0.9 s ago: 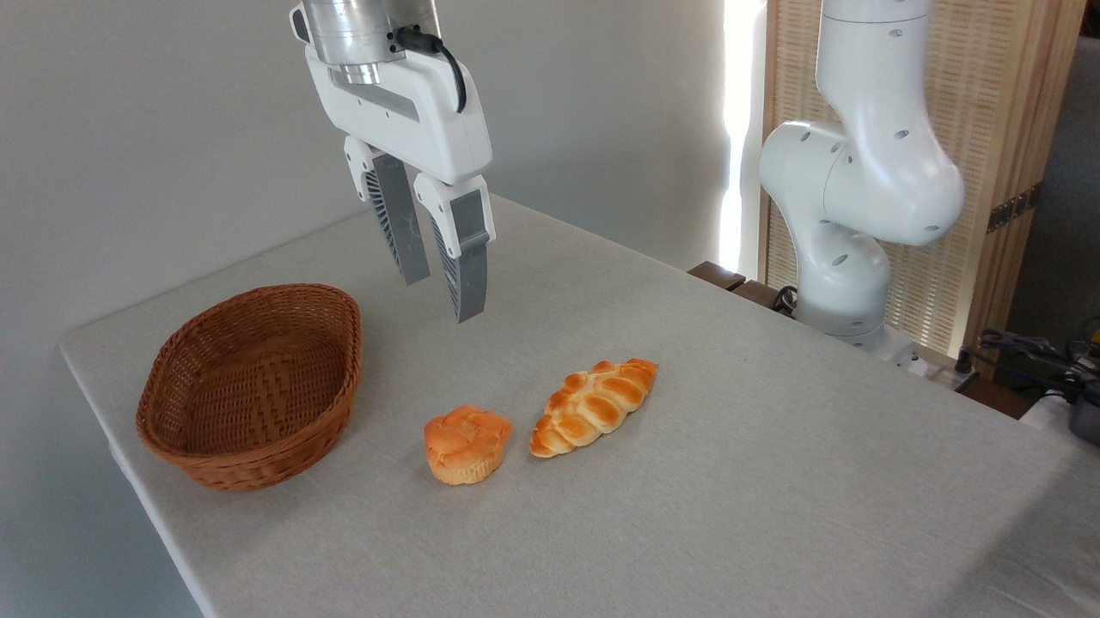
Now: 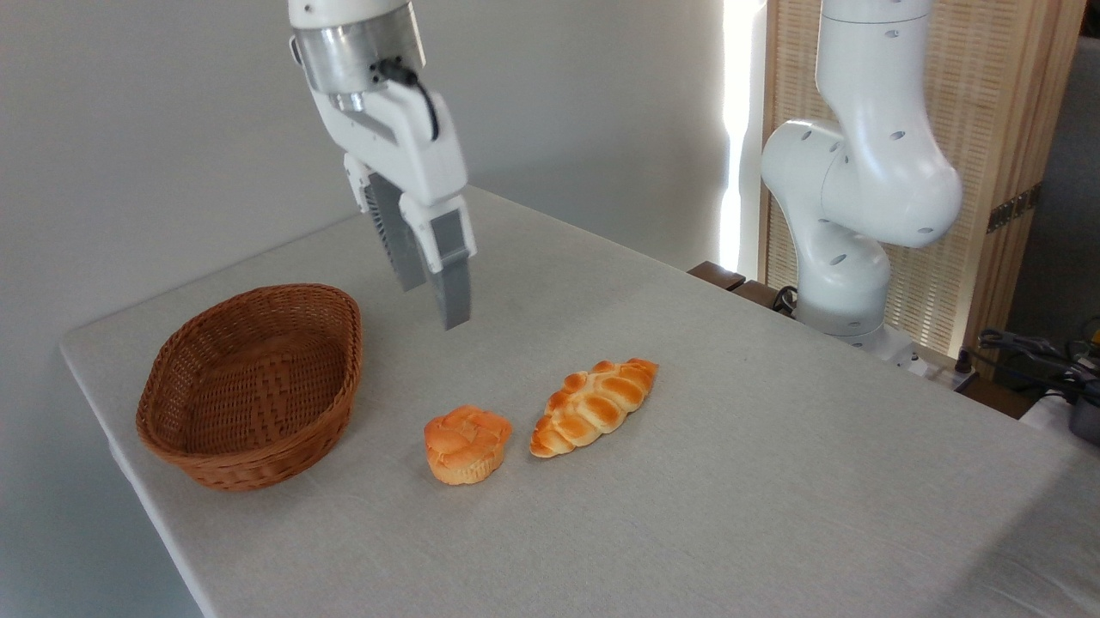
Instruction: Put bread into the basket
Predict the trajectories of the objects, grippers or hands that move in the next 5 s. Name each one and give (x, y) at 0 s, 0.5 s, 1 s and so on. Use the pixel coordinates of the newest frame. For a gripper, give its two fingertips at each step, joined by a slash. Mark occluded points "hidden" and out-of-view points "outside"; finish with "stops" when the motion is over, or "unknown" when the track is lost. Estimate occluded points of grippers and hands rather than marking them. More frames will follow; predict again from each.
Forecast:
orange muffin-shaped bread: (466, 445) (467, 445) (467, 446) (467, 444) (411, 396) (302, 356) (220, 375) (228, 396) (226, 417) (225, 429) (225, 429)
white gripper with gray fingers: (414, 285)/(457, 323) (435, 348)/(460, 384) (455, 411)/(463, 444) (459, 429)/(461, 450) (404, 379)/(408, 395) (289, 336)/(306, 349) (210, 355)/(224, 370) (216, 367)/(235, 392) (211, 342)/(238, 384) (248, 311)/(285, 363) (346, 274)/(397, 321)

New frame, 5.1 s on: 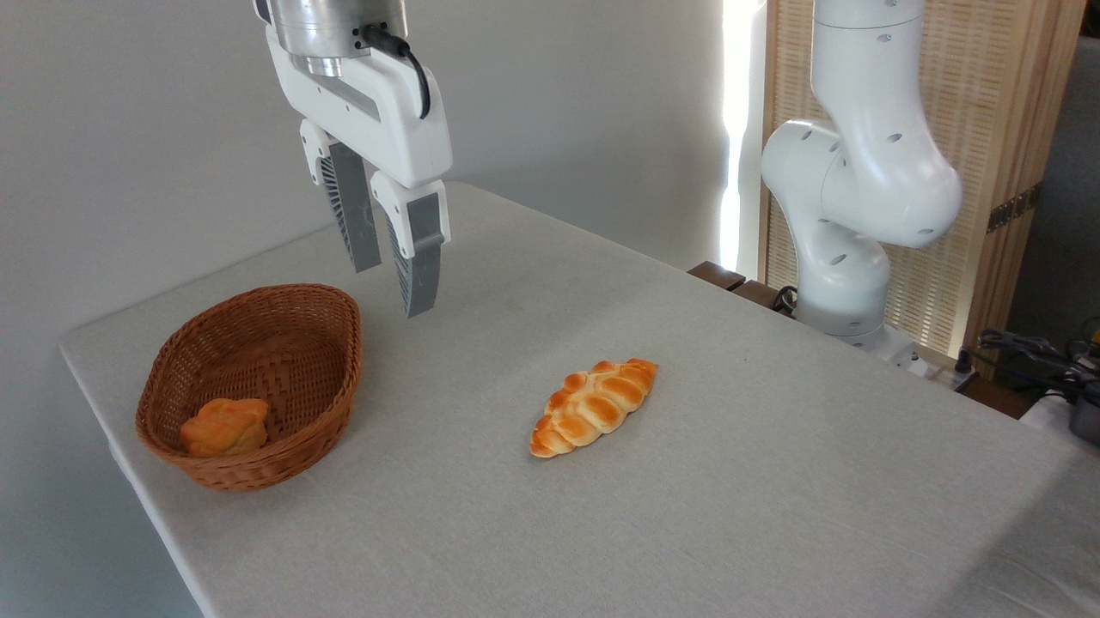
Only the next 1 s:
white gripper with gray fingers: (366, 266)/(419, 312) (406, 275)/(459, 316) (421, 285)/(478, 323)

